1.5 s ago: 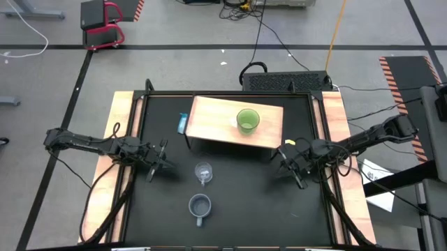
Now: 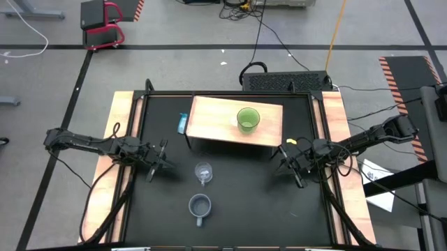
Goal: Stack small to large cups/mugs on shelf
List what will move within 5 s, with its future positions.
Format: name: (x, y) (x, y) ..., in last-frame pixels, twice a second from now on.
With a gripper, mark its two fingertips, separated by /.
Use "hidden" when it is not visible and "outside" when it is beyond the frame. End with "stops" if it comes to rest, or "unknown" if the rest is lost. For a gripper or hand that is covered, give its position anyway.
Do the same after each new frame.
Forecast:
left gripper: (174, 167)/(175, 165) (174, 166)/(175, 165) (174, 166)/(175, 165) (175, 159)/(175, 158) (176, 148)/(177, 146) (184, 136)/(184, 134) (202, 120)/(202, 118) (217, 109)/(217, 107) (228, 109)/(228, 107) (226, 108)/(226, 107) (233, 102)/(233, 101)
right gripper: (274, 176)/(273, 174) (273, 175)/(273, 173) (273, 175)/(273, 172) (273, 174)/(272, 172) (273, 174)/(272, 172) (272, 174)/(272, 172) (272, 175)/(271, 173) (273, 173)/(272, 171) (277, 169)/(276, 167) (281, 168)/(281, 167) (282, 169)/(281, 167)

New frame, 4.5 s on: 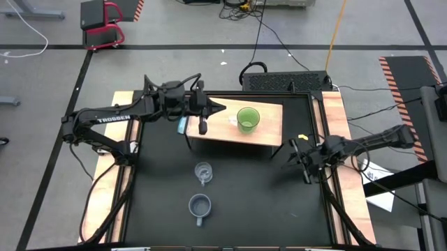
green mug with white handle: (247, 121) (247, 121) (247, 121) (247, 121) (247, 121) (247, 121) (247, 121) (247, 121) (247, 120) (246, 117) (244, 112)
left gripper: (226, 108)/(226, 107) (233, 102)/(233, 101) (233, 106)/(233, 105) (232, 114)/(232, 109) (231, 120)/(231, 112) (232, 120)/(233, 111) (234, 123)/(235, 114) (236, 124)/(236, 115) (236, 124)/(236, 118) (235, 120)/(235, 118) (233, 117)/(233, 114)

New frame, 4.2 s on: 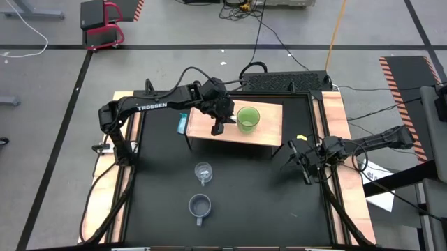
green mug with white handle: (247, 120) (245, 115) (243, 110) (239, 105) (231, 100) (218, 97) (212, 102) (209, 109) (206, 114) (205, 113) (203, 109)
left gripper: (236, 123)/(236, 120) (234, 119)/(234, 116) (233, 115)/(232, 112) (228, 111)/(227, 108) (222, 108)/(220, 105) (211, 106)/(209, 104) (207, 112)/(205, 110) (205, 119)/(202, 117) (201, 124)/(199, 121) stops

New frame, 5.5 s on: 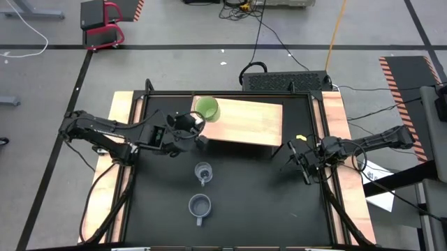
green mug with white handle: (207, 110) (210, 114) (207, 115) (207, 119) (207, 119) (207, 120) (208, 121) (209, 122) stops
left gripper: (204, 121)/(201, 120) (207, 125)/(204, 123) (205, 126)/(203, 124) (205, 129)/(203, 127) (205, 130)/(203, 128) (205, 130)/(203, 128) (206, 131)/(203, 129) (207, 132)/(204, 130) stops

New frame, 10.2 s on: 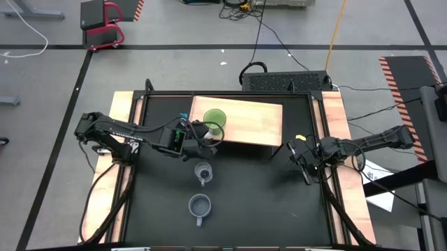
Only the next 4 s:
left gripper: (213, 135)/(205, 126) (211, 135)/(203, 124) (191, 128)/(184, 116) (170, 128)/(162, 119) (171, 137)/(166, 134) (174, 141)/(173, 141) (175, 142)/(173, 142) (178, 147)/(176, 146) (180, 157)/(179, 156)

